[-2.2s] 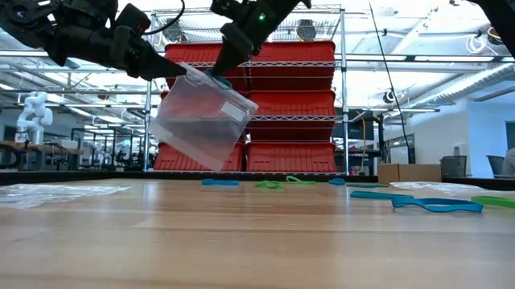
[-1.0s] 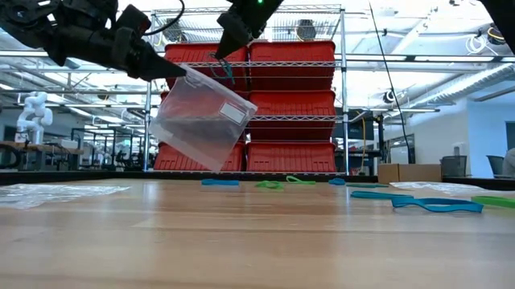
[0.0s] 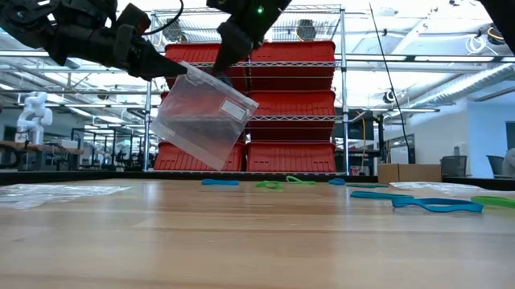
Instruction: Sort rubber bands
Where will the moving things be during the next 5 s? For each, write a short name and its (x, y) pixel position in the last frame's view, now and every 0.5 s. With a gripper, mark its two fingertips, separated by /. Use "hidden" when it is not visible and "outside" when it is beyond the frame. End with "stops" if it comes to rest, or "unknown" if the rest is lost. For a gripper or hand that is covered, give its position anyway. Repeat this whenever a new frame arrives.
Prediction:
clear zip bag: (204, 116) (206, 119) (208, 122) stops
teal rubber band: (217, 90) (215, 111) (213, 132) (209, 144) (208, 148) stops
teal rubber band: (367, 185) (367, 185) (367, 185) (367, 185) (367, 185) (367, 185) (367, 185) (360, 178) (351, 169) (285, 90) (245, 71)
robot's right gripper: (214, 72)/(214, 72) (210, 84)/(210, 84) (206, 81)/(210, 81) (261, 84)/(261, 84) (329, 141)/(330, 141) (349, 175)/(356, 170) (347, 192)/(357, 188) (358, 194)/(359, 194) (339, 164)/(339, 164) (274, 73)/(274, 73) (237, 60)/(237, 60)

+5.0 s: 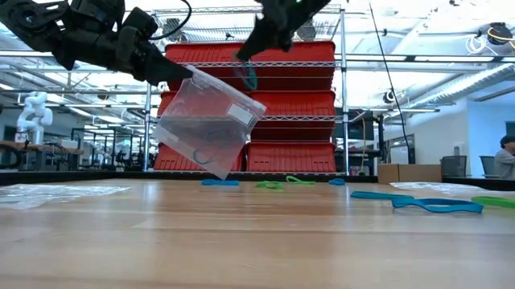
teal rubber band: (209, 148) (205, 148) (204, 151) (204, 155) (206, 160) stops
teal rubber band: (245, 71) (223, 97) (209, 120) (195, 143) stops
teal rubber band: (382, 196) (382, 196) (382, 196) (382, 196) (382, 196) (382, 196) (382, 196) (380, 195) (352, 175) (305, 137) (244, 74)
robot's right gripper: (237, 60)/(237, 60) (210, 85)/(210, 85) (202, 86)/(205, 87) (236, 80)/(236, 82) (332, 122)/(332, 122) (391, 167)/(391, 168) (405, 200)/(402, 196) (394, 200)/(393, 197) (380, 192)/(380, 192) (297, 110)/(297, 110) (244, 51)/(244, 51)

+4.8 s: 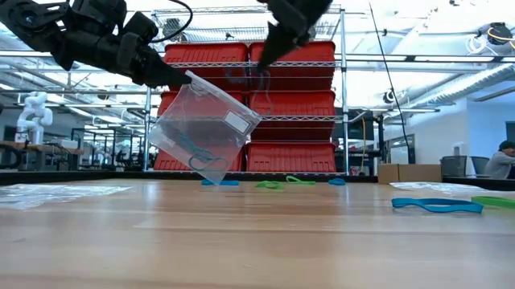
clear zip bag: (204, 128) (207, 125) (212, 122) (215, 121) (216, 121) (214, 120) (210, 119) (213, 118) (213, 121) (205, 130) (197, 139)
teal rubber band: (207, 161) (208, 159) (214, 156) (217, 156) (218, 156) (216, 155) (212, 154) (214, 153) (216, 155) (210, 162) (204, 169)
teal rubber band: (195, 145) (195, 145) (201, 143) (204, 142) (205, 142) (203, 142) (199, 141) (202, 140) (204, 144) (200, 153) (195, 163)
teal rubber band: (251, 83) (234, 61) (229, 55) (227, 54) (228, 68) (230, 87) (231, 101) (230, 116) (226, 132) (219, 145) (212, 159)
robot's left gripper: (190, 81)/(190, 81) (191, 80)/(191, 80) (197, 75)/(197, 75) (199, 75)/(199, 75) (199, 74)/(199, 74) (199, 74)/(199, 74) (199, 73)/(199, 73) (199, 70)/(199, 70) (199, 70)/(199, 70) (197, 80)/(197, 80) (182, 96)/(182, 96)
robot's right gripper: (255, 66)/(255, 66) (235, 38)/(235, 38) (231, 32)/(231, 32) (230, 31)/(230, 31) (228, 48)/(228, 48) (226, 77)/(226, 77) (228, 82)/(228, 82) (225, 96)/(228, 99) (222, 54)/(227, 61) (301, 106)/(301, 106) (328, 141)/(328, 141)

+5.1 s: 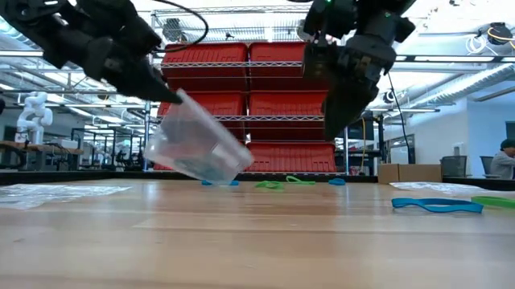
clear zip bag: (196, 141) (167, 136) (146, 132) (149, 154) (151, 176) (151, 180) stops
teal rubber band: (203, 170) (169, 166) (142, 158) (139, 168) (136, 177) (135, 179) stops
teal rubber band: (194, 165) (159, 155) (132, 144) (130, 159) (128, 175) (127, 178) stops
teal rubber band: (210, 161) (173, 153) (152, 144) (149, 160) (145, 176) (145, 179) stops
blue rubber band: (220, 182) (189, 179) (190, 180) hidden hidden hidden hidden hidden hidden hidden hidden
clear zip bag: (51, 194) (51, 194) (51, 194) (51, 194) (51, 194) (51, 194) (51, 194) (67, 194) (107, 194) (147, 194) (189, 193)
robot's left gripper: (179, 105)/(179, 105) (171, 95)/(171, 95) (155, 88)/(155, 88) (143, 124)/(143, 124) (190, 173)/(189, 175) (202, 150)/(199, 153) (177, 176)/(177, 177) (148, 159)/(148, 159) (106, 129)/(106, 129) (81, 198)/(81, 198) (238, 152)/(238, 152)
robot's right gripper: (327, 138)/(327, 138) (322, 132)/(322, 132) (324, 133)/(324, 133) (324, 133)/(324, 133) (329, 136)/(329, 136) (333, 137)/(333, 137) (335, 138)/(334, 138) (334, 138)/(334, 138) (331, 134)/(331, 134) (330, 124)/(330, 124) (321, 113)/(321, 113)

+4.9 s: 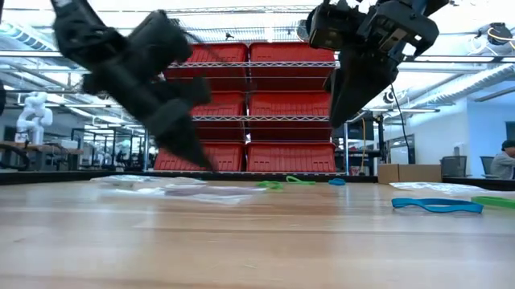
clear zip bag: (188, 193) (193, 193) (193, 193) (213, 161) (234, 128) (262, 92) (274, 77) (275, 77) (276, 76) (296, 187) (299, 187)
robot's left gripper: (221, 169)/(221, 169) (229, 47)/(229, 47) (183, 68)/(183, 68) (149, 55)/(149, 55) (153, 46)/(153, 46) (195, 27)/(195, 26) (210, 52)/(207, 45) (211, 30)/(205, 20) (212, 44)/(206, 35) (212, 59)/(206, 51) (211, 64)/(206, 57)
robot's right gripper: (333, 123)/(333, 123) (252, 125)/(252, 128) (182, 193)/(190, 185) (198, 190)/(199, 190) (254, 54)/(254, 54) (285, 19)/(285, 19) (276, 20)/(276, 20) (273, 21)/(273, 21) (273, 22)/(273, 22) (268, 17)/(268, 17) (286, 124)/(286, 127)

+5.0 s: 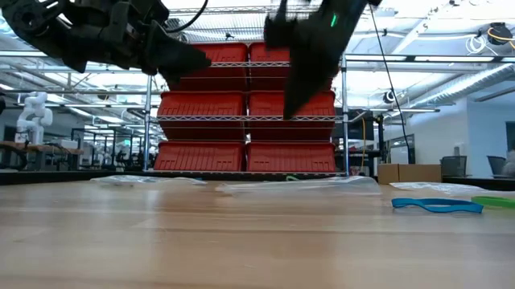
clear zip bag: (299, 187) (303, 189) (306, 189) (307, 189) (306, 181) (275, 143) (265, 110) (263, 98) (262, 91) (260, 84) (259, 81)
robot's left gripper: (211, 64)/(206, 57) (210, 70)/(204, 63) (211, 73)/(206, 67) (211, 75)/(206, 69) (211, 75)/(208, 69) (211, 79)/(210, 75) (217, 56)/(214, 47) (225, 72)/(223, 63) (224, 56)/(219, 44) (221, 48)/(214, 35) (223, 48)/(218, 36)
robot's right gripper: (286, 124)/(286, 127) (294, 187)/(293, 188) (301, 170)/(301, 170) (326, 192)/(324, 190) (324, 183)/(324, 182) (310, 107)/(310, 107) (308, 72)/(308, 72) (299, 65)/(299, 65) (302, 58)/(302, 58) (303, 52)/(303, 52) (304, 52)/(304, 52)

